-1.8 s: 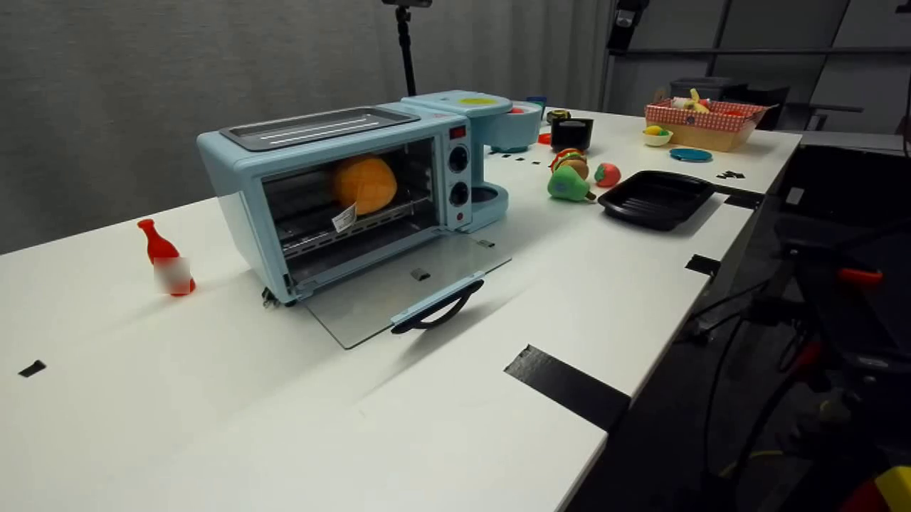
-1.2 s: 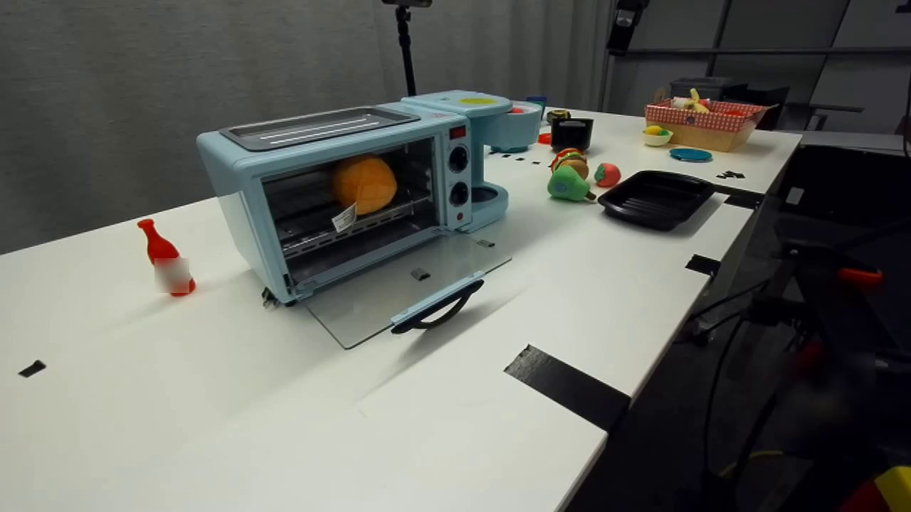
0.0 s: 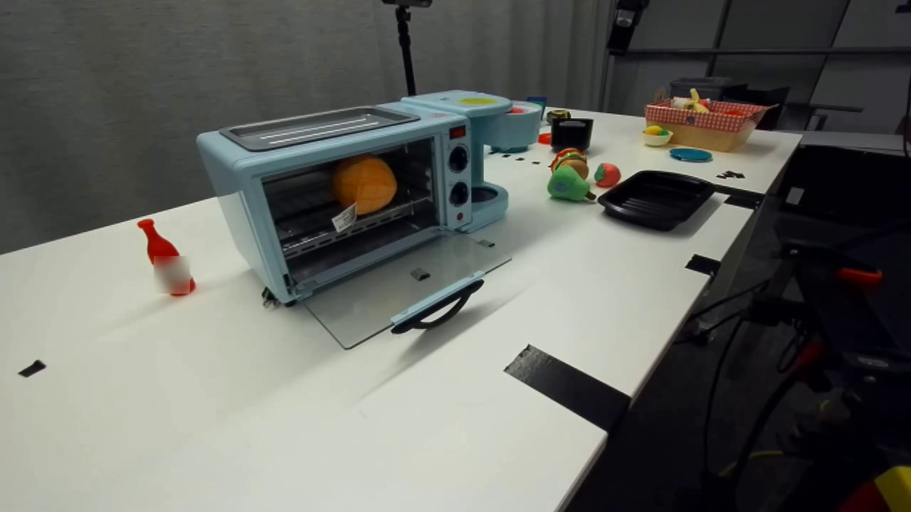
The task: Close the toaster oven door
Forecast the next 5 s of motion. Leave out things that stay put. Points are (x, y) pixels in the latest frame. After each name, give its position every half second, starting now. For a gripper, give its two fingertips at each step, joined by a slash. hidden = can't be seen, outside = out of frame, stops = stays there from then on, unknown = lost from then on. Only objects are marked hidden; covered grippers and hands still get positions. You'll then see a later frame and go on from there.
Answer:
gripper: (618, 55)/(618, 51) (618, 70)/(619, 69) (627, 133)/(635, 141) (616, 193)/(614, 215) (589, 229)/(569, 257) (585, 229)/(564, 257) (586, 243)/(566, 273) (565, 277)/(542, 313) (530, 288)/(496, 322) (508, 297)/(468, 329) (485, 290)/(441, 321)

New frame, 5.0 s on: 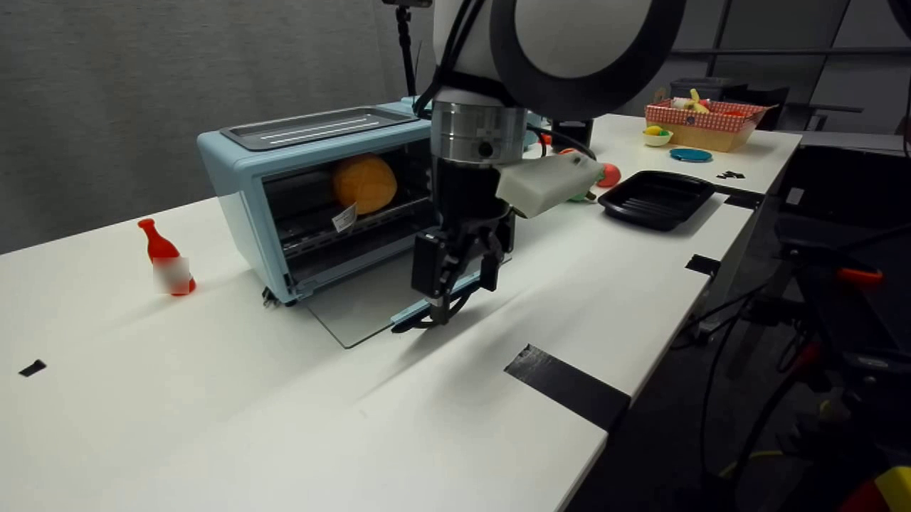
glass toaster oven door: (407, 287) (405, 283) (397, 270) (378, 244) (360, 217) (350, 203) stops
gripper: (485, 290)/(441, 321) (485, 289)/(441, 320) (476, 261)/(430, 295) (448, 202)/(396, 228) (425, 187)/(371, 208) (416, 188)/(364, 208) (401, 169)/(343, 186) (398, 123)/(337, 137) (415, 62)/(355, 67) (437, 34)/(380, 31) (438, 35)/(381, 33)

